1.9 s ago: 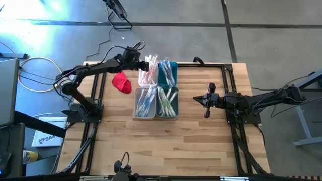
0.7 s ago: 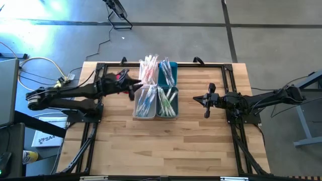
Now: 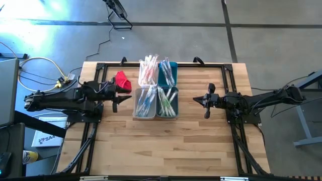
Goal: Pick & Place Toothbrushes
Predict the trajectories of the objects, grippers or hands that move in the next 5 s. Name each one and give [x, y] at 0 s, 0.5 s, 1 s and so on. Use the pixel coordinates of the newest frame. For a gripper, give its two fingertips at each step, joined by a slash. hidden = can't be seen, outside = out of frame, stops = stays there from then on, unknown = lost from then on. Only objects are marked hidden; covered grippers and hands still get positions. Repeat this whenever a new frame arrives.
robot's left gripper: [131, 91]/[132, 96] [130, 95]/[130, 100] [123, 97]/[122, 102] [120, 98]/[119, 103] [123, 98]/[123, 103] [127, 103]/[127, 107] [127, 102]/[127, 107] stops
robot's right gripper: [193, 98]/[193, 98] [193, 98]/[193, 98] [193, 98]/[193, 98] [193, 98]/[193, 98] [193, 98]/[193, 98] [193, 98]/[193, 98] [193, 98]/[193, 98] [193, 98]/[193, 98] [193, 98]/[193, 98] [194, 97]/[194, 97] [201, 94]/[201, 94]

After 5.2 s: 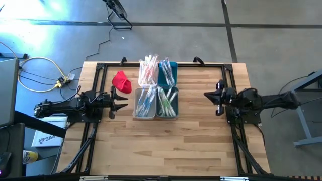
robot's right gripper: [204, 94]/[204, 94] [210, 96]/[210, 96] [210, 95]/[210, 95] [207, 97]/[207, 97] [206, 99]/[206, 99] [203, 104]/[203, 104] [202, 110]/[202, 110] stops

